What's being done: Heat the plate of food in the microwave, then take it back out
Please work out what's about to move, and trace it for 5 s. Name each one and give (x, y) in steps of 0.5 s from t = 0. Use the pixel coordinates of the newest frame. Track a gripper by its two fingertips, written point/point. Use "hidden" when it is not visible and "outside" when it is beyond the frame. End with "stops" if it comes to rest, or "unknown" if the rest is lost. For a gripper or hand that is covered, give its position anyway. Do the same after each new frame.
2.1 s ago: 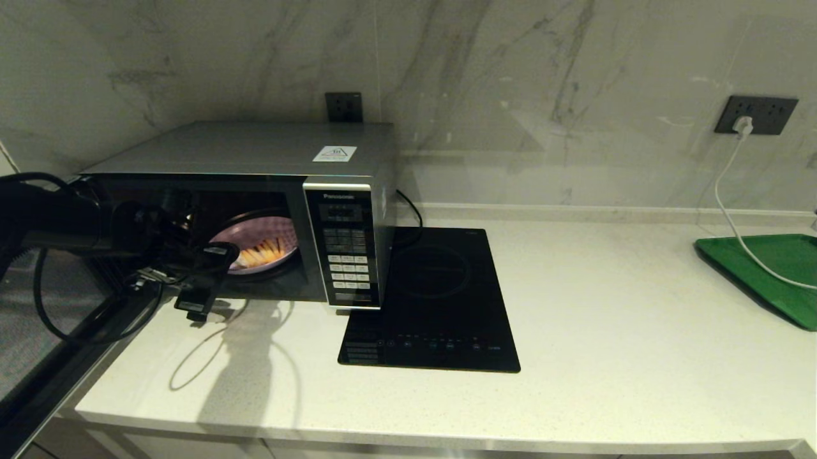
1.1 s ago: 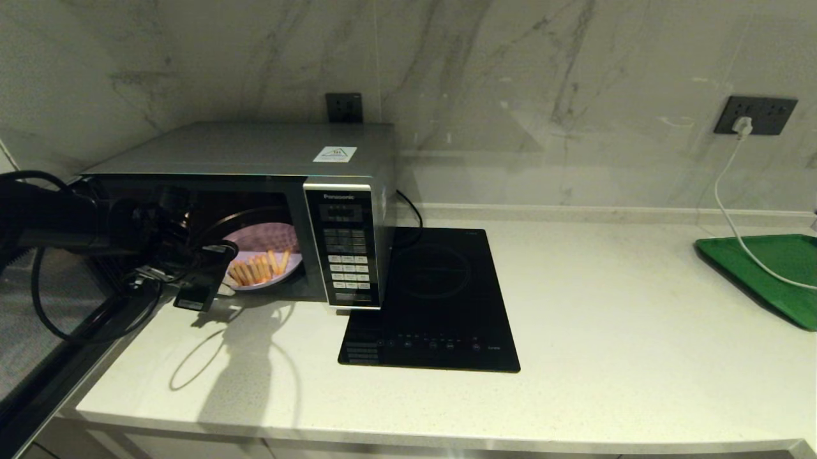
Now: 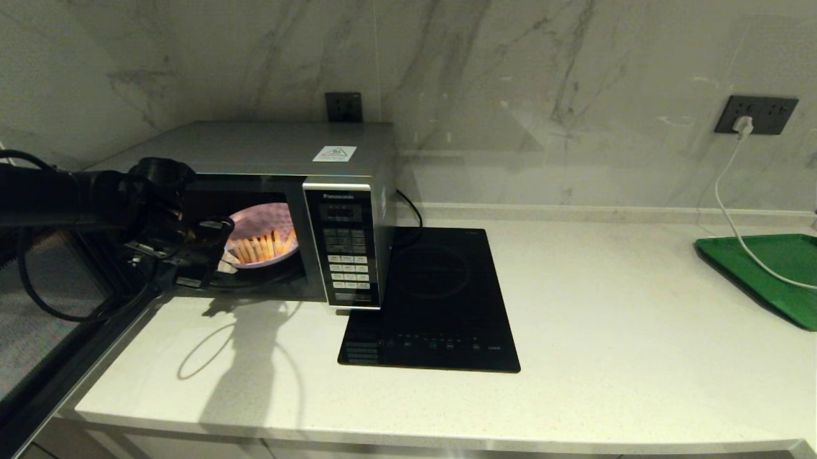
purple plate with fries: (253, 236) (220, 255) (204, 298) (240, 335) (301, 366) (357, 389) (393, 383) (409, 379) (419, 368) (429, 370) (427, 373)
robot's left gripper: (239, 259)/(239, 258) (197, 285)/(198, 283) (141, 332)/(143, 330) (188, 368)/(190, 366) (245, 391)/(247, 389) (295, 393)/(297, 392) (332, 389)/(334, 388) (351, 383)/(353, 382) (362, 373)/(364, 372) (372, 374)/(377, 372) (354, 372)/(393, 354)

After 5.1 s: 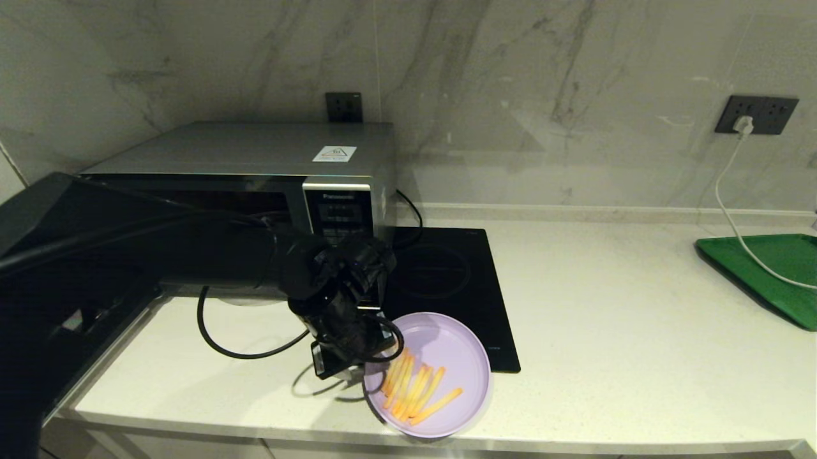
black and silver microwave door: (46, 310) (46, 310) (46, 310) (46, 310) (46, 310) (46, 310) (54, 307) (113, 284) (172, 262) (200, 251) (196, 255)
robot's left gripper: (351, 369)/(393, 349) (297, 343)/(333, 319) (105, 291)/(107, 290) outside outside outside outside outside (185, 275)/(187, 274) (155, 258)/(157, 257) (199, 214)/(201, 213)

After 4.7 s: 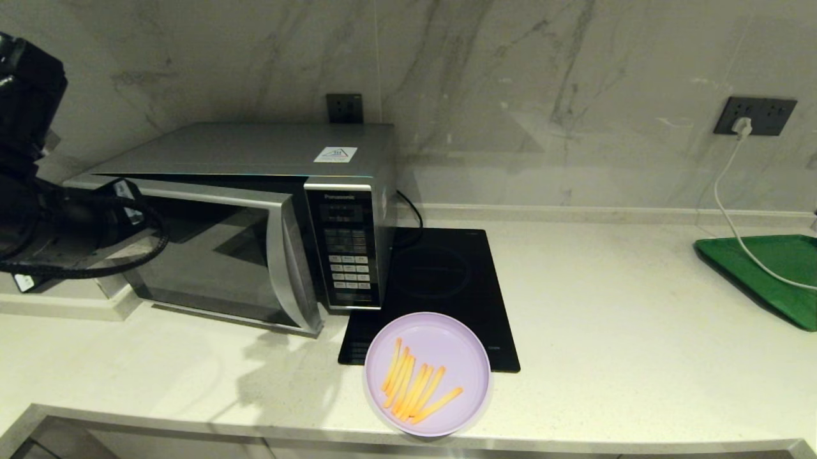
robot's left gripper: (150, 237)/(152, 236) (216, 213)/(218, 213) (258, 215)/(260, 214) (290, 206)/(291, 205) (284, 204)/(286, 204) (255, 275)/(257, 274) (159, 337)/(161, 337) outside outside outside outside

